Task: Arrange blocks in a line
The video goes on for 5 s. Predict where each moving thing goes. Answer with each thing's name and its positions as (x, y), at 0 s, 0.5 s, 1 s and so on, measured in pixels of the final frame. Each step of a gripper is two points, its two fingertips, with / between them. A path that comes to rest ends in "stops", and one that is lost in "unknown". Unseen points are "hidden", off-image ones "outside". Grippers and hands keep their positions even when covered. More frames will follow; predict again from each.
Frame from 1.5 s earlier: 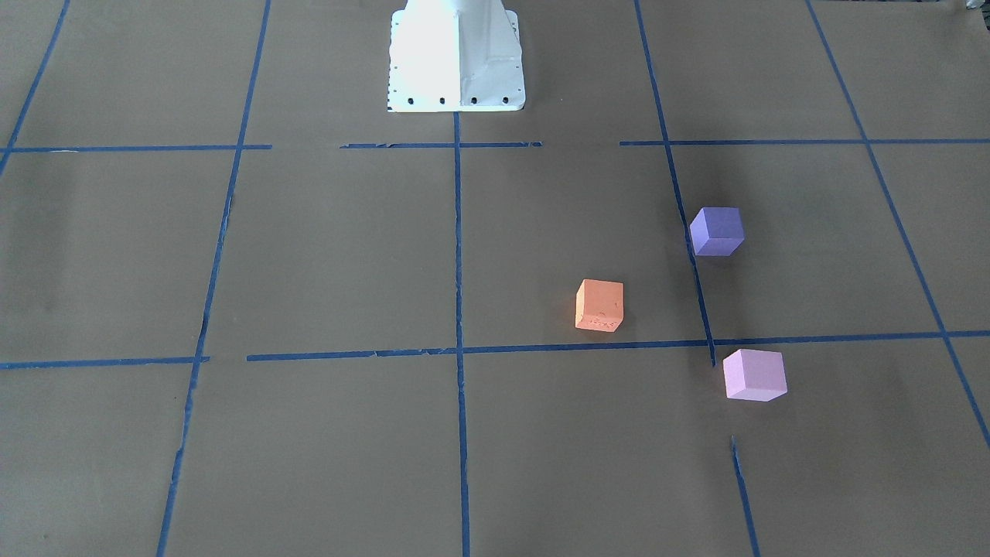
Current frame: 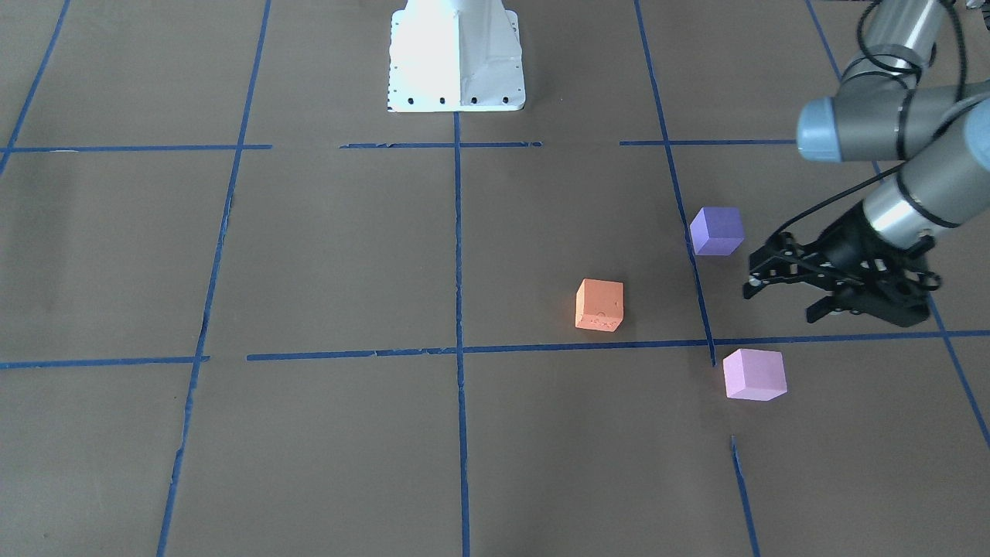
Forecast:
orange block: (600, 305) (600, 305) (598, 306) (597, 306) (613, 299) (664, 292) (716, 292) (726, 294) (737, 296) stops
robot's left gripper: (811, 317)/(752, 294) (666, 317)/(610, 307) (623, 311)/(570, 308) (621, 310)/(570, 310) (612, 311)/(576, 311) (669, 295)/(636, 295) (744, 297)/(710, 298) (749, 301)/(716, 303) (765, 297)/(712, 300) (841, 298)/(783, 299) outside/(955, 263)

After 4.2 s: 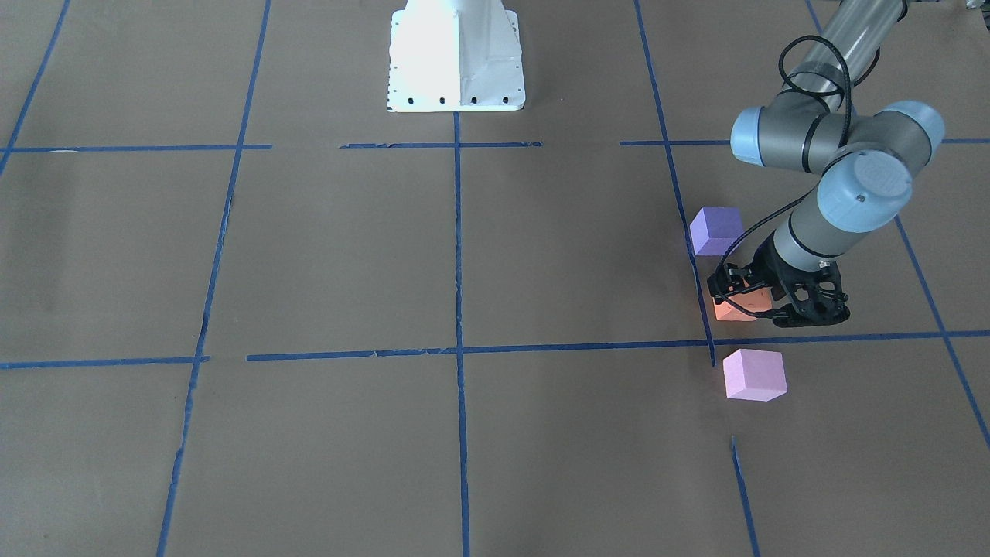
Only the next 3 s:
robot's left gripper: (779, 297)/(725, 300) (916, 295)/(852, 292) outside/(983, 249) outside outside stops

